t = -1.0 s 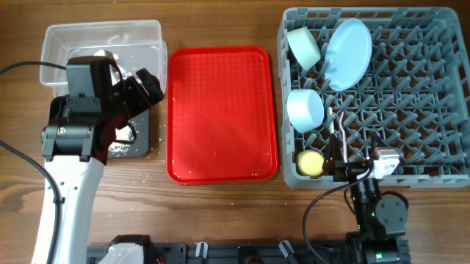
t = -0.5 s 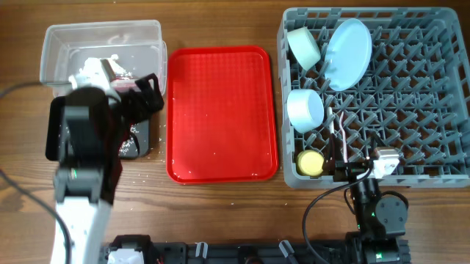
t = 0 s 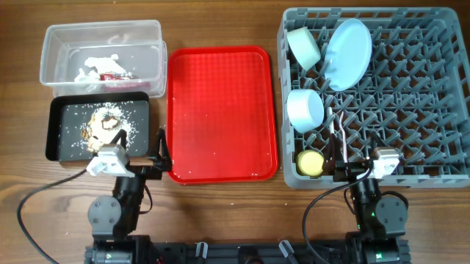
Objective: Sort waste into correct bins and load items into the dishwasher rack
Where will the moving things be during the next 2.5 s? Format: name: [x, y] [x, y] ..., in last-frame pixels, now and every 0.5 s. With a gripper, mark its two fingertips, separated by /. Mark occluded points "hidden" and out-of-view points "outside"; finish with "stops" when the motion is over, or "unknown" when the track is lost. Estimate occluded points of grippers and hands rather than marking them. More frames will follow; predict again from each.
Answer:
robot's left gripper: [124, 129]/[160, 129] [122, 137]/[158, 136] [125, 141]/[160, 139] stops

